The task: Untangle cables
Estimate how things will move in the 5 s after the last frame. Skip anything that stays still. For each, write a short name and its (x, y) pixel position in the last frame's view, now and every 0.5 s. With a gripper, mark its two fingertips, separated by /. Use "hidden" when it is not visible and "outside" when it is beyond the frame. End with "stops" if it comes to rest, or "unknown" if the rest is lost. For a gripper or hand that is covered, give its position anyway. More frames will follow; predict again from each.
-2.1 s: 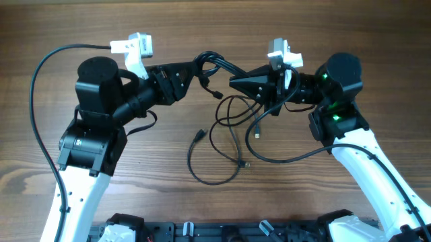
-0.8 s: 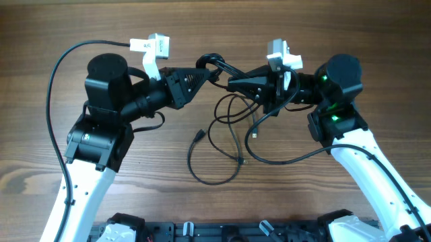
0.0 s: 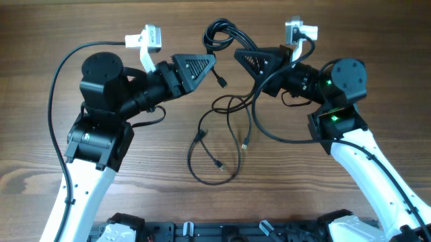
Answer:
thick black cable: (232, 63) (226, 59) (225, 61) (223, 64) (222, 68) (220, 71) (220, 72) (217, 72) (213, 78) (206, 91) (202, 100)
medium black cable: (223, 121) (220, 120) (220, 120) (220, 121) (219, 123) (218, 124) (218, 125) (217, 126) (214, 127) (211, 132) (209, 136)
thin black cable: (226, 104) (222, 102) (221, 104) (220, 106) (220, 108) (219, 110) (220, 111) (220, 110) (214, 112) (203, 120) (196, 126)
robot's left gripper: (201, 65)/(213, 59) (215, 69)/(219, 53) (204, 56)/(206, 38) (209, 55)/(211, 38) (210, 51)/(210, 38) (209, 47)/(209, 39) (208, 44)/(208, 40) (207, 42)/(207, 41) (207, 45)/(207, 44) (208, 69)/(208, 69) (209, 72)/(209, 72)
robot's right gripper: (236, 53)/(236, 53) (228, 48)/(228, 48) (226, 48)/(226, 48) (223, 53)/(223, 53) (222, 53)/(222, 54) (217, 59)/(217, 59) (215, 63)/(215, 63) (214, 67)/(214, 67) (212, 73)/(219, 71) (220, 72)/(238, 58) (220, 80)/(230, 63)

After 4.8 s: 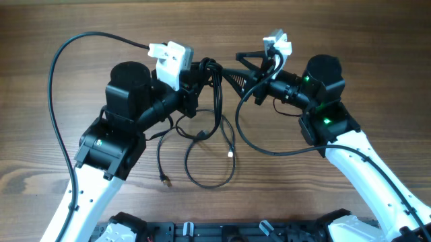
robot's left gripper: (208, 72)/(208, 72) (215, 76)/(215, 76) (209, 72)/(226, 87) (210, 76)/(221, 85) (216, 76)/(216, 76) (215, 79)/(215, 79) (216, 81)/(216, 81) (207, 74)/(208, 74) (197, 68)/(198, 68) (216, 84)/(216, 84) (214, 82)/(221, 88)
robot's right gripper: (223, 72)/(236, 57) (220, 83)/(223, 76) (222, 79)/(223, 78) (222, 78)/(222, 76) (221, 80)/(222, 79) (218, 88)/(226, 66) (221, 75)/(222, 73) (225, 74)/(225, 73) (236, 60)/(237, 59) (220, 86)/(222, 78) (222, 83)/(222, 82)

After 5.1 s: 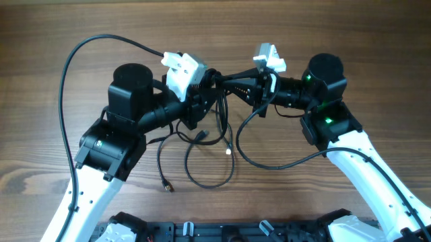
thick black cable: (207, 106) (208, 104) (207, 100) (204, 93) (199, 89) (205, 93) (206, 93) (208, 92) (209, 92) (210, 92) (210, 89)
robot's left gripper: (214, 82)/(222, 90) (216, 88)/(216, 88) (213, 84)/(213, 84) (202, 71)/(202, 71) (194, 69)/(194, 69) (204, 74)/(204, 74) (207, 73)/(207, 73) (210, 74)/(210, 74) (211, 74)/(211, 74) (212, 74)/(212, 74) (214, 75)/(214, 76)
robot's right gripper: (222, 82)/(223, 81) (222, 76)/(223, 75) (223, 76)/(223, 75) (224, 77)/(224, 77) (221, 74)/(231, 64) (223, 72)/(228, 65) (222, 76)/(227, 67) (224, 75)/(227, 70) (225, 73)/(226, 72) (226, 72)/(226, 71) (225, 71)/(226, 69)

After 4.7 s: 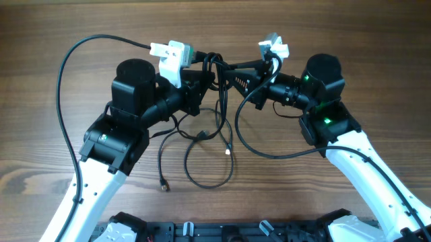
thick black cable: (211, 92) (209, 86) (207, 80) (205, 75) (206, 80) (211, 83) (215, 84) (215, 85) (207, 77) (205, 71) (209, 64)
thin black cable: (197, 123) (198, 120) (198, 117) (199, 114) (198, 116) (200, 116) (202, 116) (202, 116) (201, 112) (201, 109) (202, 104)
robot's left gripper: (213, 75)/(213, 75) (214, 75)/(214, 75) (203, 66)/(203, 66) (187, 58)/(187, 58) (189, 64)/(189, 64) (205, 66)/(205, 66) (211, 70)/(211, 70) (208, 69)/(209, 69) (194, 62)/(194, 62) (188, 61)/(188, 60) (197, 43)/(197, 43)
robot's right gripper: (224, 73)/(228, 68) (226, 70)/(226, 69) (225, 70)/(225, 70) (223, 73)/(227, 69) (223, 66)/(235, 55) (221, 75)/(227, 66) (226, 67)/(227, 66) (227, 68)/(227, 68) (226, 72)/(226, 71) (218, 80)/(237, 60) (218, 87)/(235, 70)

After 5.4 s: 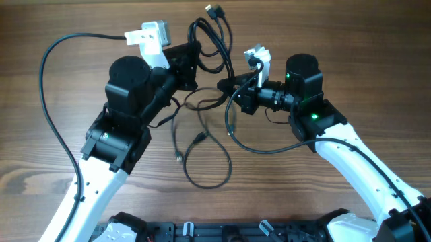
thick black cable: (212, 57) (199, 97) (199, 122) (196, 118) (196, 119) (196, 119) (202, 109) (232, 65) (234, 56) (233, 58) (227, 62)
medium black cable: (208, 124) (211, 141) (211, 156) (210, 154) (210, 154) (210, 154) (211, 153) (215, 151) stops
thin black cable: (203, 97) (211, 122) (227, 136) (226, 134) (226, 134) (226, 134) (226, 131) (229, 123) stops
robot's left gripper: (196, 44)/(196, 44) (145, 93)/(145, 93) (122, 102)/(156, 122) (147, 90)/(184, 102) (165, 96)/(199, 95) (165, 96)/(199, 94) (165, 96)/(199, 91) (143, 78)/(175, 65) (146, 69)/(180, 64) (160, 68)/(194, 76) (162, 50)/(196, 73)
robot's right gripper: (219, 84)/(219, 84) (217, 86)/(217, 85) (215, 89)/(227, 80) (214, 94)/(234, 82) (220, 109)/(240, 104) (214, 125)/(218, 124) (219, 103)/(220, 103) (241, 65)/(242, 65) (240, 62)/(240, 62) (239, 63)/(239, 63) (234, 69)/(234, 69)

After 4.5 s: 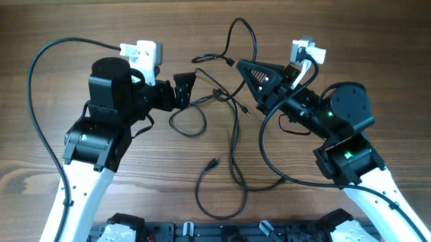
thick black cable: (233, 58) (227, 62) (222, 65) (211, 56) (199, 47) (187, 53) (169, 58) (154, 57) (146, 58) (152, 60) (162, 61)
robot's left gripper: (160, 68)/(194, 76) (162, 50)/(196, 73) (181, 55)/(182, 56) (168, 36)/(168, 36) (145, 29)/(145, 29) (139, 28)/(139, 28) (104, 28)/(104, 28) (73, 35)/(73, 35) (75, 38)/(76, 38) (88, 36)/(88, 36) (107, 34)/(107, 34)
robot's right gripper: (239, 63)/(239, 63) (234, 69)/(234, 69) (230, 75)/(230, 75) (227, 73)/(228, 73) (205, 81)/(205, 81) (204, 91)/(204, 91) (198, 121)/(197, 113) (202, 94)/(220, 104) (201, 90)/(213, 117) (191, 91)/(193, 115) (192, 89)/(192, 110)

